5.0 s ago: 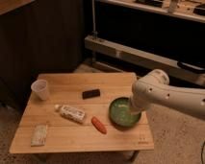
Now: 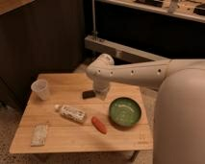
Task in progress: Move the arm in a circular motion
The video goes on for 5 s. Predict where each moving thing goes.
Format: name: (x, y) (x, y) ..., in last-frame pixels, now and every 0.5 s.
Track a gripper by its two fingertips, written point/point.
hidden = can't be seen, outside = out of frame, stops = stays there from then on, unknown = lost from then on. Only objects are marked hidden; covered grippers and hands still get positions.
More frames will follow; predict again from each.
robot's right gripper: (101, 97)/(101, 95) (100, 95)/(100, 94) (97, 96)/(98, 95) (98, 95)/(99, 93) (100, 95)/(101, 94) (105, 92)/(105, 91) (118, 86)/(119, 85) (135, 93)/(135, 92) (133, 98)/(134, 96) (115, 103)/(118, 94) (107, 103)/(108, 101)

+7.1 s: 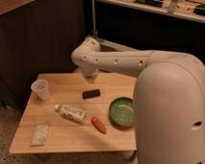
robot's right gripper: (92, 82)/(92, 80) (96, 69)/(96, 67) (115, 74)/(116, 73) (131, 85)/(132, 83) (127, 90)/(128, 89) (109, 96)/(110, 94) (102, 97)/(103, 95) (96, 97)/(96, 96) (90, 92)/(91, 90) (92, 87)/(92, 85) (100, 90)/(100, 82)

